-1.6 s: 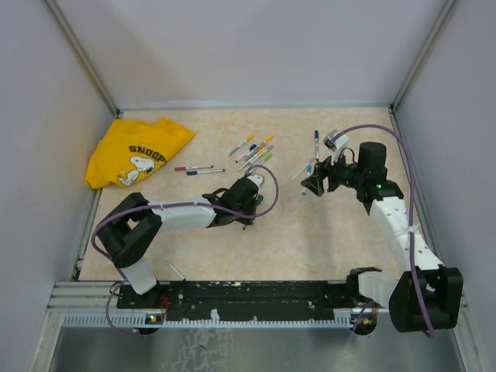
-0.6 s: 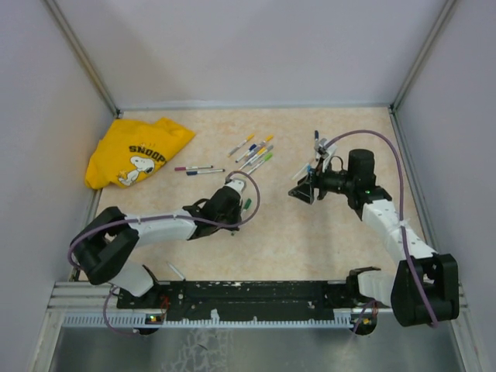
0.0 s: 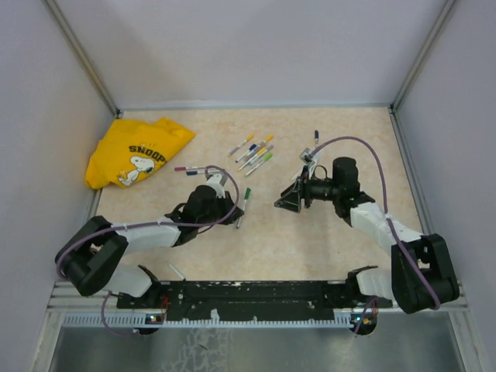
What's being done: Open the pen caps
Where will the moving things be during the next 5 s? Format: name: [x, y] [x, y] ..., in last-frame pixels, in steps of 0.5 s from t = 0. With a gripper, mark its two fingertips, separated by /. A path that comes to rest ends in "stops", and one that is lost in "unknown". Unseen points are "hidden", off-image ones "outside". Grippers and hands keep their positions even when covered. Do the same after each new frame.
white pen with green end: [242, 212] [247, 208] [253, 204] [259, 205] [262, 208] [263, 208] [263, 208] [262, 214] [262, 223] [261, 227] [260, 228]
dark green pen cap: [247, 193] [251, 188] [255, 183] [263, 184] [266, 187] [266, 187] [263, 187] [257, 193] [254, 203] [252, 208] [251, 209]
robot's left gripper: [242, 211]/[243, 212] [246, 209]/[247, 209] [253, 204]/[253, 204] [260, 205]/[261, 205] [263, 208]/[263, 208] [264, 208]/[264, 208] [254, 210]/[259, 214] [233, 205]/[244, 219] [228, 203]/[239, 216] [234, 209]/[240, 218] [242, 209]/[246, 216]
robot's right gripper: [274, 203]/[280, 195] [267, 206]/[273, 198] [263, 205]/[269, 199] [261, 202]/[268, 198] [262, 200]/[266, 199] [261, 203]/[262, 203] [260, 203]/[260, 202] [259, 212]/[259, 211] [257, 219]/[257, 219] [256, 224]/[256, 224] [255, 224]/[255, 223]

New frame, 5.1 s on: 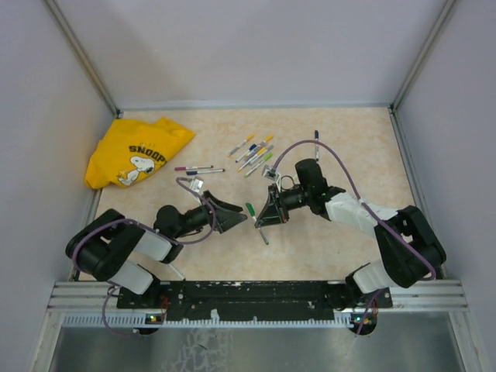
white pen with green end: [260, 228] [259, 228] [259, 228] [259, 229] [254, 230] [252, 230] [253, 230] [253, 230] [252, 231] [239, 231] [227, 229]
dark green pen cap: [250, 209] [250, 209] [250, 209] [250, 209] [224, 196] [206, 193] [203, 204] stops
robot's left gripper: [242, 208]/[246, 215] [248, 203]/[251, 209] [256, 210]/[256, 210] [254, 207]/[254, 207] [213, 174]/[213, 174] [204, 192]/[204, 192] [204, 202]/[204, 202] [199, 207]/[202, 205] [196, 202]/[201, 198] [187, 197]/[194, 194] [177, 195]/[186, 193]
robot's right gripper: [255, 224]/[255, 224] [254, 226]/[254, 225] [254, 226]/[255, 226] [251, 228]/[252, 227] [244, 233]/[244, 233] [246, 232]/[247, 231] [247, 232]/[248, 231] [248, 232]/[248, 232] [247, 234]/[247, 233] [236, 231]/[237, 231] [221, 230]/[222, 229]

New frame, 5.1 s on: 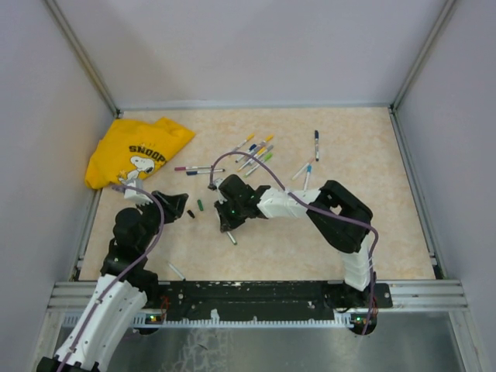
white pen with green end: [226, 229] [225, 226] [225, 224] [222, 226] [218, 229] [214, 232] [208, 236] [202, 239] [200, 241] [195, 242] [193, 243]
robot's left gripper: [177, 197]/[186, 194] [178, 198]/[187, 195] [178, 198]/[187, 196] [178, 198]/[189, 196] [192, 202]/[205, 204] [221, 214]/[231, 220] [230, 214]/[240, 221] [223, 208]/[234, 216] [213, 209]/[228, 215] [208, 211]/[224, 216] [206, 210]/[222, 215]
robot's right gripper: [223, 230]/[224, 229] [222, 225]/[225, 223] [221, 224]/[228, 220] [221, 217]/[229, 208] [260, 186]/[265, 176] [284, 179]/[291, 169] [296, 173]/[309, 166] [313, 168]/[330, 168] [305, 171]/[318, 171] [307, 178]/[313, 178] [308, 180]/[313, 180]

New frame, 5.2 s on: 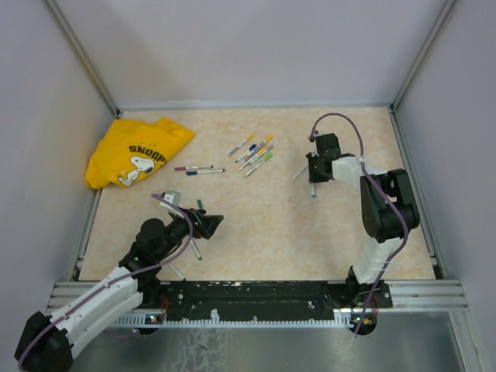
white pen with light blue end: [312, 184] [307, 191] [296, 201] [295, 202] [295, 202] [290, 206] [284, 209] [276, 209] [270, 208] stops
light blue pen cap: hidden [298, 177] [283, 190] [282, 193] [281, 193] [276, 196] [270, 198] [261, 198] [256, 196] [256, 198] [256, 200]
robot's left gripper: [206, 211]/[222, 215] [205, 211]/[221, 215] [205, 209]/[222, 214] [205, 210]/[222, 215] [206, 210]/[222, 214] [212, 208]/[225, 213] [220, 211]/[232, 216] [229, 209]/[240, 210] [243, 200]/[251, 196] [252, 195]/[255, 193] [256, 195]/[257, 194]
robot's right gripper: [310, 181]/[313, 180] [304, 187]/[307, 186] [290, 199]/[291, 198] [290, 201]/[293, 197] [290, 201]/[291, 199] [285, 204]/[286, 202] [279, 207]/[280, 205] [270, 206]/[271, 204] [264, 204]/[265, 202] [263, 207]/[264, 205] [264, 208]/[265, 206]

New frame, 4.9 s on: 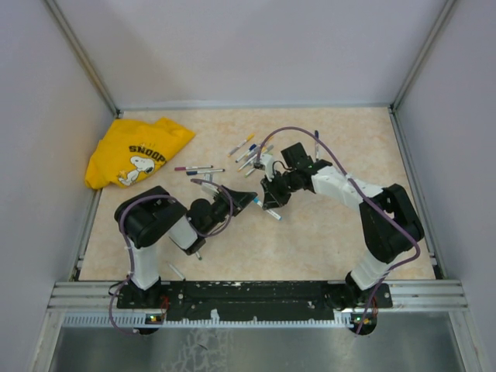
white pen with light blue end: [270, 211] [270, 214] [266, 212] [263, 212] [261, 212] [257, 214] [255, 213] [258, 209] stops
light blue pen cap: [256, 200] [257, 203] [253, 202] [249, 203] [248, 203] [225, 196] [210, 193] [209, 198] [209, 200] stops
robot's left gripper: [256, 194]/[256, 194] [257, 197]/[258, 196] [252, 195]/[253, 195] [247, 197]/[250, 195] [252, 196]/[252, 196] [221, 184]/[221, 184] [217, 178]/[217, 178] [209, 194]/[209, 194] [208, 202]/[209, 202] stops
robot's right gripper: [263, 207]/[264, 206] [262, 211]/[265, 205] [259, 218]/[262, 212] [258, 218]/[259, 217] [257, 218]/[258, 217] [249, 219]/[250, 217] [253, 221]/[254, 219] [256, 214]/[257, 213] stops

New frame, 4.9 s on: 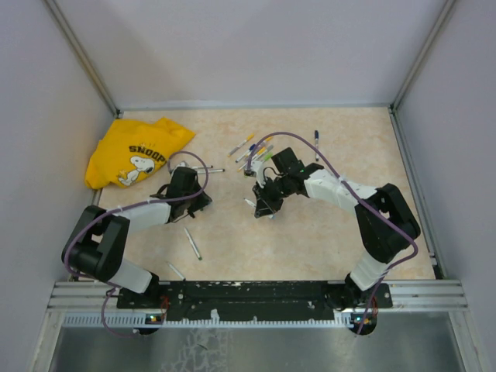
white pen with light blue end: [259, 208] [259, 208] [250, 216] [232, 225] [222, 232] stops
robot's left gripper: [207, 201]/[209, 199] [204, 202]/[207, 200] [202, 190]/[206, 188] [180, 199]/[192, 195] [179, 199]/[191, 196] [186, 202]/[200, 200] [190, 202]/[206, 202] [198, 196]/[213, 198] [208, 199]/[221, 203] [209, 195]/[222, 201] [210, 185]/[225, 191]
robot's right gripper: [256, 215]/[257, 213] [256, 215]/[257, 213] [249, 223]/[249, 222] [223, 235]/[225, 234] [220, 233]/[227, 229] [219, 216]/[230, 205] [258, 186]/[265, 172] [277, 183]/[282, 167] [283, 188]/[294, 170] [294, 181]/[310, 165] [301, 180]/[321, 168]

